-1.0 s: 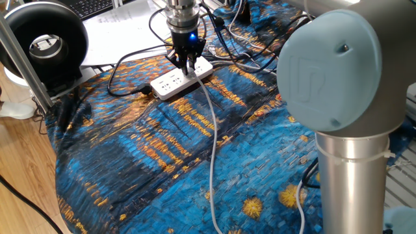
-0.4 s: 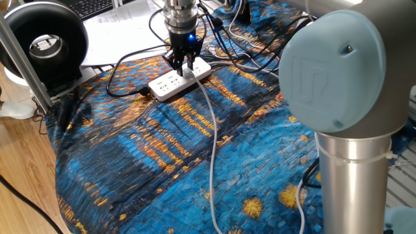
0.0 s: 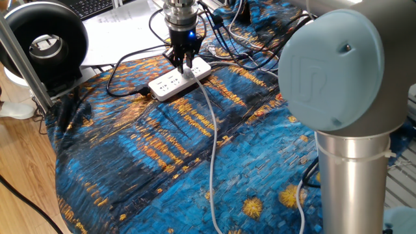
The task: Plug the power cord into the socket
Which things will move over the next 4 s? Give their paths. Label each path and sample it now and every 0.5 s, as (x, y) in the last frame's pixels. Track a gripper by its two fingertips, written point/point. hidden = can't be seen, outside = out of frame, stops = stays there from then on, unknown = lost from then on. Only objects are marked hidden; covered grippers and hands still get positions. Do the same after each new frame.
gripper: (181, 73)/(190, 67) (182, 69)/(190, 64) (182, 70)/(189, 66) (182, 72)/(187, 69) (182, 74)/(186, 72) (180, 76)/(183, 74) (180, 65)/(188, 60) (183, 54)/(183, 53) (173, 46)/(174, 46)

